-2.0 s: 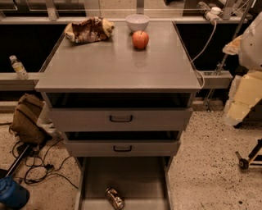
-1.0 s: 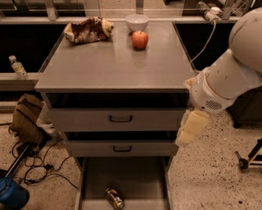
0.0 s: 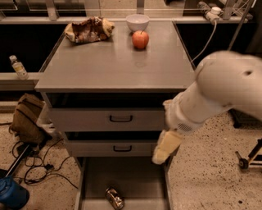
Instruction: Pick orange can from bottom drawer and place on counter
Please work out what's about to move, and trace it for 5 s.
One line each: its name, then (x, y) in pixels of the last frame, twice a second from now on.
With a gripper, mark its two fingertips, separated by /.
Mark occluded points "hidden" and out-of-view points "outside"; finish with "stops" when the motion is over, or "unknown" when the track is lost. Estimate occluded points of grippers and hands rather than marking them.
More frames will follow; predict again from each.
robot gripper with tan fingers: (157, 162)/(164, 103) (142, 175)/(154, 121) (127, 189)/(144, 139) (121, 191)/(138, 142) (108, 201)/(126, 157) (103, 203)/(122, 165) (101, 204)/(120, 167) (97, 207)/(118, 172) (93, 208)/(116, 184) (94, 208)/(116, 187) (94, 208)/(115, 191)

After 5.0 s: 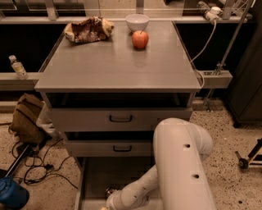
crumpled orange can: (115, 199) (115, 199) (115, 199) (115, 199) (115, 199) (114, 199) (112, 199) (110, 200) (110, 186) (110, 166) (110, 160)
robot gripper with tan fingers: (94, 208)/(115, 191) (93, 208)/(113, 193) (93, 208)/(113, 192) (94, 208)/(112, 190) (97, 208)/(113, 192) (101, 208)/(115, 197) (104, 208)/(115, 200) (106, 208)/(115, 201) (107, 194)/(115, 187) (108, 173)/(115, 165) (110, 166)/(114, 158)

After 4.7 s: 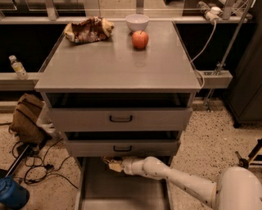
crumpled orange can: (109, 160) (112, 163) (117, 172) (123, 172) (116, 159) (110, 148) (110, 147) (97, 129) (83, 112) (80, 106) (74, 92)
robot gripper with tan fingers: (110, 166)/(114, 158) (111, 169)/(117, 161) (116, 178)/(124, 169) (122, 180)/(131, 167) (114, 169)/(124, 153) (108, 159)/(119, 142) (107, 157)/(118, 140) (95, 142)/(106, 120) (82, 126)/(94, 100) (79, 121)/(90, 94) (74, 107)/(83, 78)

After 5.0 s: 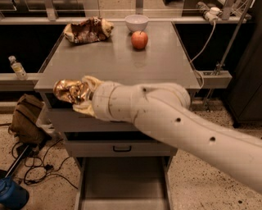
crumpled orange can: (74, 92) (81, 64) (97, 51) (105, 53) (109, 58) (110, 62) (111, 64) (111, 64) (110, 66) (108, 69) (106, 73)
robot gripper with tan fingers: (74, 107)/(83, 78) (81, 79)/(91, 50) (97, 65)/(107, 39) (104, 65)/(114, 42) (107, 69)/(118, 49) (108, 72)/(119, 54) (108, 74)/(120, 56) (108, 74)/(120, 56) (107, 76)/(119, 58) (106, 81)/(121, 56) (105, 90)/(131, 48)

